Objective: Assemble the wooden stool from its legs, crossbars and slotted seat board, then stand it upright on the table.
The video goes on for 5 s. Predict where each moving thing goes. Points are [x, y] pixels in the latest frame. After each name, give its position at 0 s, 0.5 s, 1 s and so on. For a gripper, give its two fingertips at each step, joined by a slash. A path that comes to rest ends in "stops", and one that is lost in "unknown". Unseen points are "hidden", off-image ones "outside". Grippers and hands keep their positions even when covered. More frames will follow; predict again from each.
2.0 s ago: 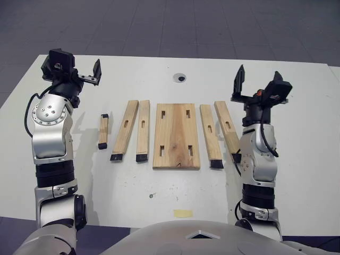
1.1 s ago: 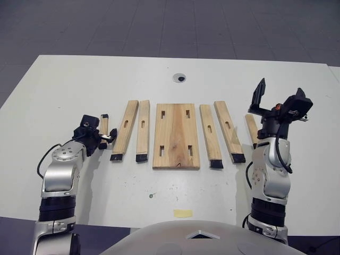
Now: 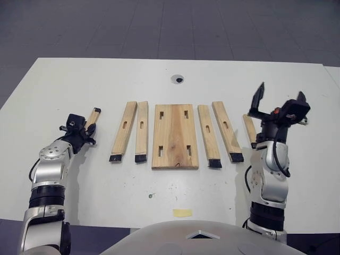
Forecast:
short wooden crossbar: [89, 125] [125, 57] [176, 91] [180, 95] [182, 95] [190, 92] [215, 93] [226, 115] [225, 114] [223, 114] [226, 113]
left gripper: [83, 121]/[96, 124] [118, 54]/[131, 61] [173, 87]/[181, 96] [177, 90]/[185, 100] [179, 90]/[187, 99] [179, 86]/[188, 97] [168, 75]/[184, 92] [140, 64]/[169, 85] [140, 66]/[169, 87] [139, 68]/[167, 89] [136, 69]/[165, 88]
right gripper: [263, 82]/[300, 91] [208, 64]/[225, 73] [193, 64]/[198, 74] [189, 67]/[193, 78] [187, 73]/[191, 82] [196, 73]/[199, 81] [222, 76]/[227, 81] [230, 101]/[236, 105] [228, 100]/[234, 103] [224, 100]/[231, 102] [228, 99]/[234, 102]

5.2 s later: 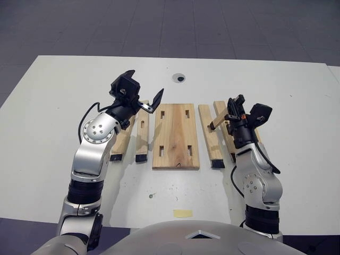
short wooden crossbar: [227, 113] [224, 114] [222, 115] [220, 114] stops
left gripper: [134, 70]/[164, 88] [137, 71]/[165, 90] [140, 72]/[167, 92] [141, 72]/[168, 93] [142, 72]/[169, 94] [144, 73]/[170, 94] [144, 72]/[171, 93] [144, 71]/[172, 92] [147, 77]/[173, 97] [145, 79]/[171, 99] [142, 80]/[169, 99]
right gripper: [230, 98]/[236, 101] [226, 100]/[232, 103] [222, 102]/[229, 103] [220, 100]/[227, 102] [218, 100]/[228, 99] [209, 85]/[232, 82] [205, 59]/[236, 55] [208, 19]/[247, 17] [200, 57]/[234, 53] [199, 81]/[231, 76] [203, 93]/[235, 88]

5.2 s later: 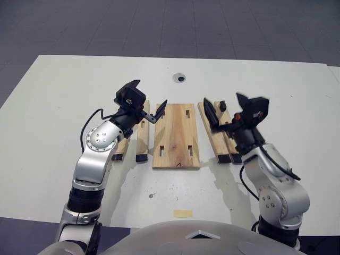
short wooden crossbar: [218, 114] [220, 114] [218, 114] [217, 115] [217, 115] [216, 111] [225, 73] [222, 62] [211, 69] [201, 75] [185, 84]
slotted wooden leg: [214, 132] [214, 132] [214, 132] [213, 132] [213, 132] [210, 127] [207, 83] [198, 67] [186, 70] [174, 74] [157, 79]
left gripper: [140, 80]/[167, 99] [139, 82]/[166, 101] [138, 83]/[165, 101] [137, 82]/[165, 100] [137, 83]/[165, 101] [136, 82]/[165, 98] [148, 38]/[163, 40] [153, 25]/[163, 22] [154, 31]/[163, 28] [155, 37]/[164, 35] [142, 46]/[152, 44]
right gripper: [205, 98]/[237, 93] [201, 138]/[231, 133] [206, 142]/[235, 135] [201, 143]/[229, 135] [208, 143]/[226, 137] [209, 139]/[224, 134] [205, 104]/[222, 98] [198, 93]/[215, 86] [189, 98]/[205, 90] [180, 103]/[195, 94] [178, 112]/[195, 101]

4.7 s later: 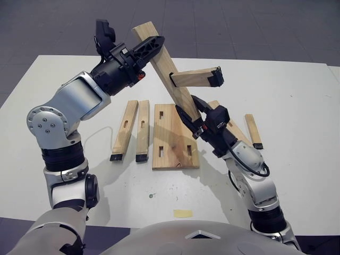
short wooden crossbar: [197, 78] [177, 88] [156, 98] [141, 108] [145, 118] [151, 125] [157, 122] [164, 120] [173, 122] [180, 123] [180, 124]
slotted wooden leg: [142, 131] [139, 131] [136, 130] [134, 130] [133, 130] [133, 130] stops
slotted wooden seat board: [175, 137] [170, 136] [166, 136] [162, 135] [163, 135] [166, 134] [173, 130] [181, 126] [187, 126] [191, 129] [191, 129]
slotted wooden leg: [169, 75] [148, 82] [128, 88] [112, 95] [117, 105] [122, 112] [132, 107] [142, 103] [151, 100] [157, 103] [155, 104]
left gripper: [155, 40]/[164, 38] [134, 50]/[143, 48] [113, 61]/[122, 58] [97, 71]/[107, 68] [100, 84]/[113, 81] [105, 93]/[121, 90] [116, 90]/[132, 88] [128, 88]/[143, 86] [140, 83]/[156, 85] [146, 86]/[161, 87] [135, 61]/[155, 64]
right gripper: [176, 105]/[191, 95] [180, 117]/[198, 105] [183, 128]/[204, 115] [188, 137]/[211, 123] [194, 132]/[219, 121] [198, 129]/[225, 118] [194, 126]/[221, 115] [191, 123]/[217, 112] [189, 122]/[215, 111] stops

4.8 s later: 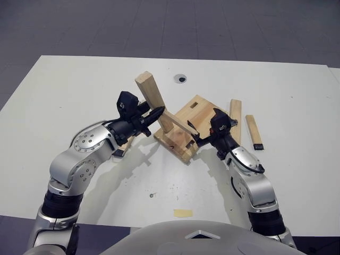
short wooden crossbar: [180, 124] [180, 124] [180, 124] [180, 124] [180, 124] [180, 124] [180, 124] [180, 124] [183, 126] [191, 130] [196, 133]
slotted wooden leg: [119, 129] [119, 129] [119, 129] [111, 126] [110, 126] [111, 125] [113, 112] [123, 78] [151, 47] [186, 56] [193, 65]
slotted wooden leg: [155, 104] [154, 105] [154, 105] [154, 105] [154, 105] [154, 105] [154, 105] [154, 105] [156, 107] [161, 114] [164, 118]
left gripper: [150, 101]/[165, 107] [113, 0]/[141, 0] [88, 95]/[115, 104] [97, 123]/[118, 128] [99, 133]/[114, 141] [98, 134]/[109, 142] [99, 122]/[110, 128] [108, 90]/[121, 96] [130, 59]/[145, 69] [159, 65]/[172, 80] [165, 73]/[177, 88]
right gripper: [188, 120]/[214, 108] [187, 120]/[213, 108] [190, 123]/[216, 112] [190, 123]/[216, 112] [189, 120]/[215, 109] [190, 118]/[217, 108] [194, 115]/[221, 106] [202, 102]/[230, 96] [215, 68]/[234, 74] [226, 25]/[224, 50] [217, 25]/[219, 44]

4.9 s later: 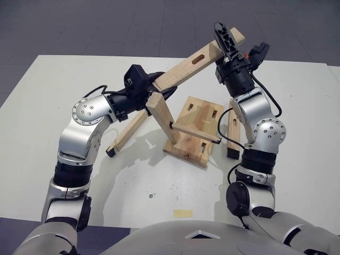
short wooden crossbar: [195, 133] [197, 134] [197, 134] [197, 134] [197, 134] [202, 137] [208, 127] [204, 101] [203, 95] stops
slotted wooden leg: [192, 65] [194, 67] [202, 63] [238, 66] [259, 72] [257, 72] [256, 70] [252, 68] [241, 73] [233, 78] [228, 80]
slotted wooden seat board: [195, 132] [195, 133] [195, 133] [195, 133] [195, 133] [196, 135] [197, 127] [189, 110] [186, 106] stops
slotted wooden leg: [164, 118] [165, 120] [165, 120] [165, 120] [165, 120] [169, 124] [176, 121] [177, 104] [179, 99] stops
left gripper: [165, 73]/[177, 87] [166, 75]/[178, 90] [147, 65]/[161, 83] [119, 32]/[137, 56] [140, 62]/[151, 90] [171, 103]/[173, 126] [178, 102]/[182, 120] [176, 85]/[185, 99] [177, 80]/[188, 92] [180, 80]/[191, 94] [177, 82]/[189, 96]
right gripper: [217, 22]/[219, 43] [216, 34]/[219, 46] [224, 39]/[226, 50] [261, 48]/[261, 59] [279, 54]/[279, 64] [275, 53]/[276, 63] [273, 50]/[274, 61] [259, 48]/[266, 56] [238, 57]/[252, 61] [226, 65]/[243, 66] [220, 69]/[239, 69]

